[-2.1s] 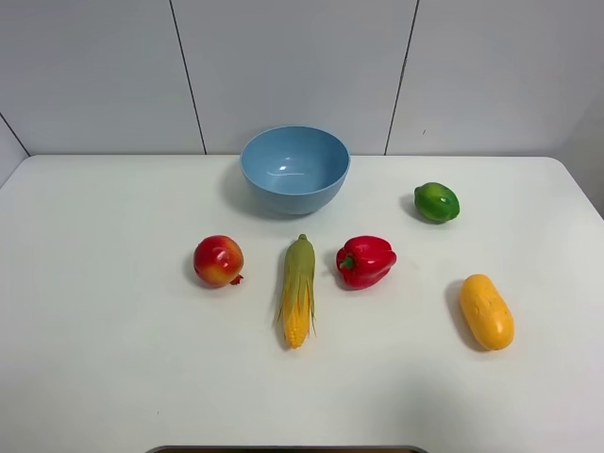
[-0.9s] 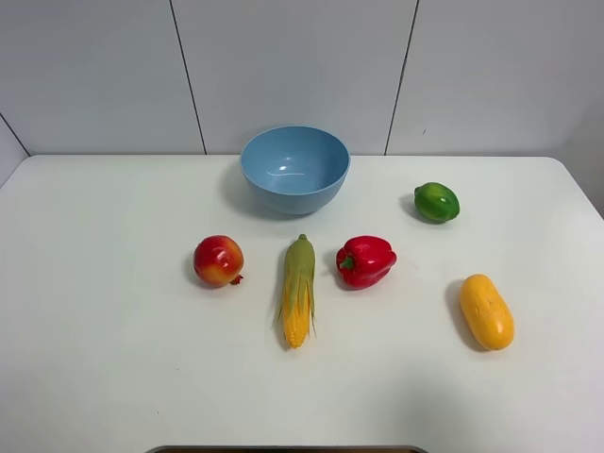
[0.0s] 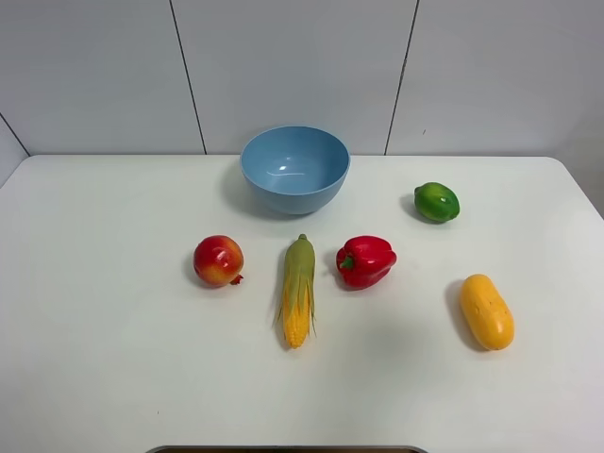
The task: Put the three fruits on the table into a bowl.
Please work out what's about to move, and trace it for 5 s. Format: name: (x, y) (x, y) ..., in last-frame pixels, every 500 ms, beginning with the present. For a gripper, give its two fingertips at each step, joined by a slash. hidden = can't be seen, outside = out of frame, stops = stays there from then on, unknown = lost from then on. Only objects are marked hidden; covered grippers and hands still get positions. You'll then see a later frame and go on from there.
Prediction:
yellow mango: (487, 312) (487, 312) (487, 312) (487, 312) (487, 312) (487, 312) (487, 312) (487, 312) (487, 312) (493, 303) (505, 280)
black robot gripper: outside (596, 249)/(602, 249) (545, 257)/(602, 255) (515, 254)/(598, 253) (482, 269)/(561, 269) (473, 293)/(547, 291) (460, 308)/(528, 305) (459, 311)/(522, 306) (459, 314)/(516, 308) (463, 305)/(519, 299) (474, 281)/(533, 278)

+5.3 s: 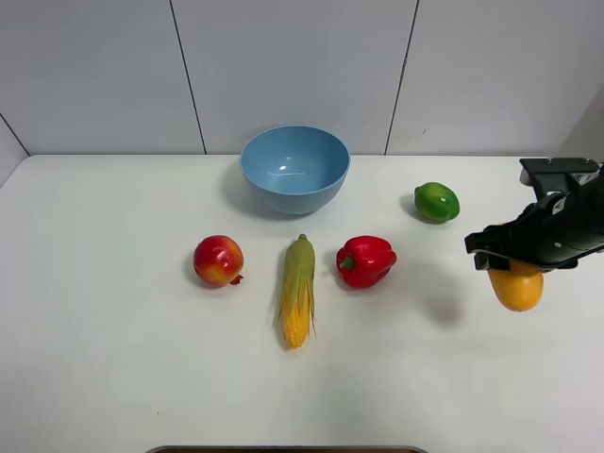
yellow mango: (512, 268) (483, 158) (405, 109) (335, 91) (308, 109) (305, 143) (302, 156) (298, 169) (295, 180) stops
black robot gripper: (480, 268)/(541, 266) (464, 169)/(518, 164) (388, 122)/(435, 116) (316, 103)/(357, 98) (290, 123)/(329, 117) (288, 154)/(326, 147) (284, 158)/(330, 148) (279, 162)/(334, 149) (280, 159)/(344, 140) (321, 120)/(396, 87) (413, 101)/(481, 73)

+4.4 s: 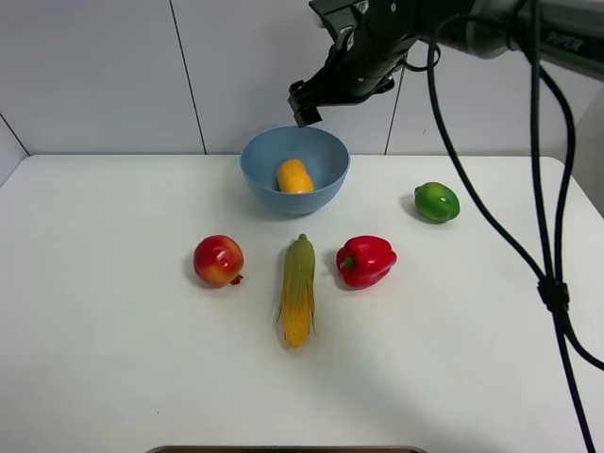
black robot gripper: (302, 126)/(377, 92) (399, 96)/(468, 68) (463, 134)/(528, 104) (472, 163)/(529, 131) (445, 182)/(492, 152) (429, 199)/(469, 170) (426, 210)/(464, 181) (422, 217)/(461, 187) (418, 224)/(458, 193) (418, 228)/(455, 197) (424, 217)/(455, 188)

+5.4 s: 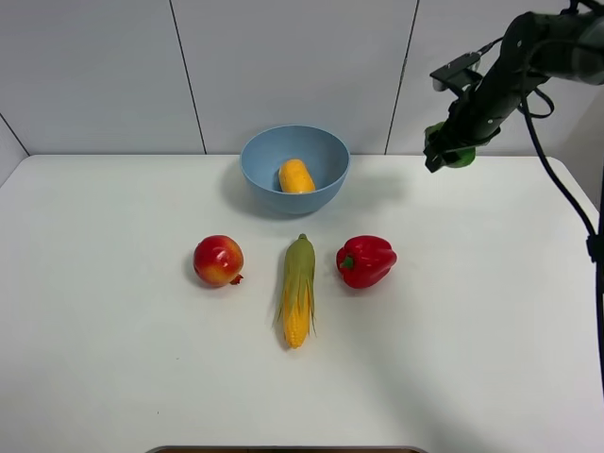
yellow mango: (297, 180) (297, 180) (297, 180) (297, 180) (297, 180) (297, 180) (300, 180) (307, 180) (314, 179) stops
green lime: (450, 144) (391, 117) (331, 90) (304, 102) (290, 127) (284, 144) (281, 156) (280, 170) (279, 183) stops
black robot gripper: (431, 171)/(465, 143) (377, 145)/(408, 118) (323, 119)/(352, 92) (297, 130)/(323, 104) (282, 153)/(308, 129) (277, 169)/(303, 145) (273, 172)/(303, 149) (271, 161)/(311, 136) (271, 147)/(320, 121) (289, 88)/(348, 64) (310, 30)/(379, 8)

